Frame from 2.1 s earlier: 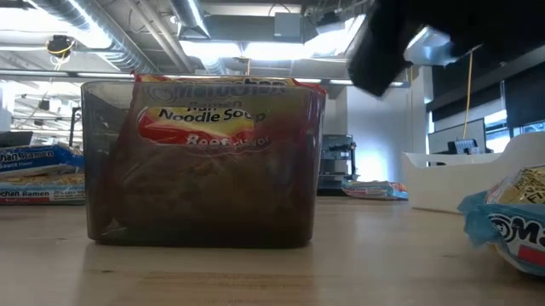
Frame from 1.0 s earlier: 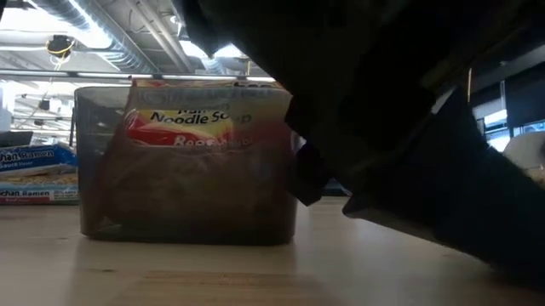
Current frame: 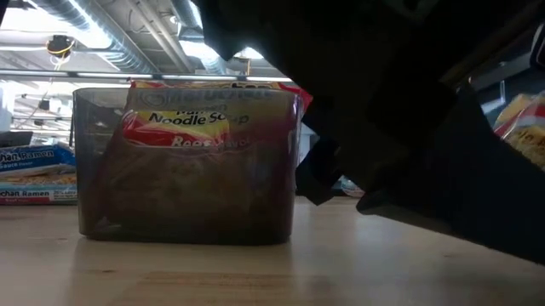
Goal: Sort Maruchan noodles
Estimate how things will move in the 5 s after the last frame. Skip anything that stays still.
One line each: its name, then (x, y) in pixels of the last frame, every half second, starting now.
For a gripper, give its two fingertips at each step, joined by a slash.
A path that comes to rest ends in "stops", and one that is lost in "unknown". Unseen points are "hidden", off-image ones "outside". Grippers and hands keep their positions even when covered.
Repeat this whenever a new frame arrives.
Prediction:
white plastic bin: (502, 178) (502, 178) (502, 178) (502, 178) (502, 178) (492, 178) (496, 178) (496, 178) (475, 178) (466, 178) (444, 178)
light blue ramen packet: (543, 153) hidden (498, 13) (484, 76) (470, 140) (445, 146) (455, 163) (446, 160) (431, 167) (447, 160) (435, 153)
robot's right gripper: outside outside outside (477, 115)/(468, 117) (477, 163)/(467, 162) (450, 154)/(442, 153) (459, 166)/(457, 165) (453, 163)/(445, 162) (433, 173)/(431, 171) (470, 164)/(461, 166) (439, 156)/(433, 159)

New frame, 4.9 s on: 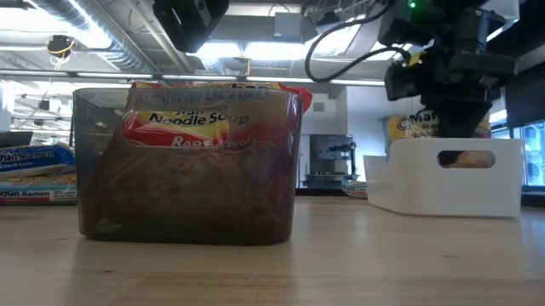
light blue ramen packet: (438, 151) (425, 157) (411, 164) (410, 167) (413, 169) stops
robot's right gripper: (441, 156)/(435, 160) (420, 156)/(414, 158) (411, 166)/(406, 165) (407, 153)/(399, 147) (403, 142)/(396, 137) (426, 61)/(417, 80) outside/(496, 22) outside outside outside outside

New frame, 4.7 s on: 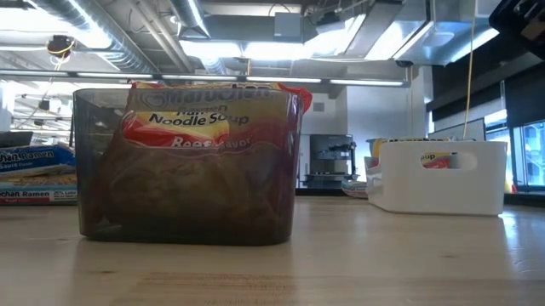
light blue ramen packet: hidden hidden hidden hidden hidden hidden (145, 2) (284, 7) (301, 2) (311, 9) hidden

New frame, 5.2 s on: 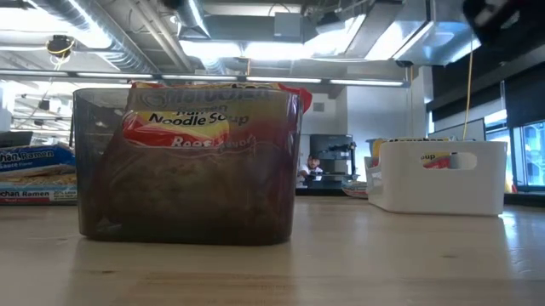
light blue ramen packet: hidden hidden hidden hidden hidden (380, 1) (366, 8) (364, 11) (367, 10) (395, 11) (424, 66)
robot's left gripper: outside outside outside outside outside (338, 11)/outside (337, 15)/outside (334, 21)/outside (332, 23)/outside outside (270, 9)/outside
robot's right gripper: outside outside outside outside outside outside outside outside outside outside (419, 74)/(417, 76)

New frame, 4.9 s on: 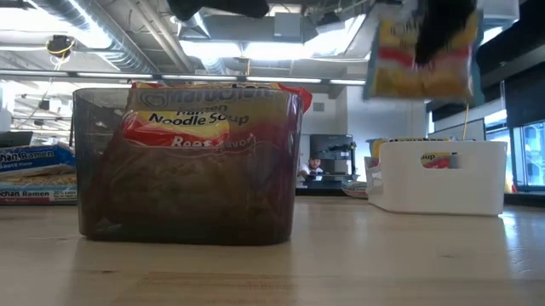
light blue ramen packet: (424, 56) (426, 104) (427, 151) (428, 163) (426, 167) stops
light blue ramen packet: (376, 190) (376, 190) (376, 190) (376, 190) (376, 190) (376, 190) (376, 190) (397, 190) (452, 193) (506, 195) (506, 195)
robot's left gripper: (268, 12)/outside (271, 7)/outside (272, 6)/outside outside outside (278, 26)/outside (285, 64)/(298, 47) (287, 65)/(301, 48) (282, 47)/(293, 23) (278, 38)/(288, 9) (280, 37)/(289, 8)
robot's right gripper: (418, 54)/(416, 56) (412, 122)/(410, 123) (418, 148)/(416, 148) (420, 155)/(414, 154) (418, 133)/(411, 131) (381, 109)/(381, 109) (367, 141)/(367, 141) (373, 179)/(373, 179) (449, 178)/(449, 178) (478, 148)/(478, 148) (475, 168)/(475, 168)

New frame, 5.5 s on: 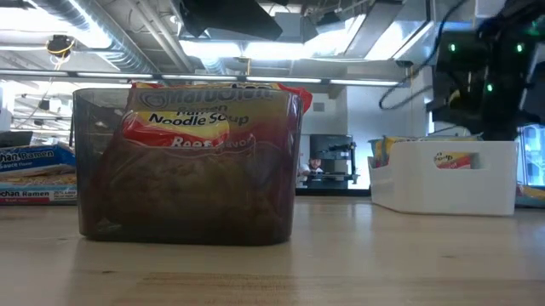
white plastic bin: (444, 178) (444, 178) (444, 178) (441, 178) (427, 178) (412, 178) (404, 178) stops
light blue ramen packet: (416, 172) (416, 172) (416, 172) (414, 172) (403, 172) (392, 172) (386, 173) stops
light blue ramen packet: (431, 171) (431, 171) (431, 171) (428, 171) (415, 172) (402, 172) (394, 173) stops
light blue ramen packet: (506, 195) (506, 195) (506, 195) (506, 195) (506, 195) (506, 195) (507, 195) (511, 196) (515, 198) (509, 200) (495, 203)
robot's left gripper: (281, 35)/(291, 5) (281, 36)/(291, 5) (280, 36)/(291, 5) (281, 39)/(293, 8) (277, 36)/(287, 3) (276, 33)/outside (273, 29)/outside (279, 21)/outside (283, 15)/outside (283, 14)/outside (333, 38)/outside
robot's right gripper: (481, 160)/(481, 160) (467, 108)/(467, 108) outside (482, 152)/(482, 152) (440, 153)/(440, 153) (476, 153)/(476, 153) (502, 180)/(502, 180) (506, 180)/(506, 180) (536, 181)/(536, 181) outside outside

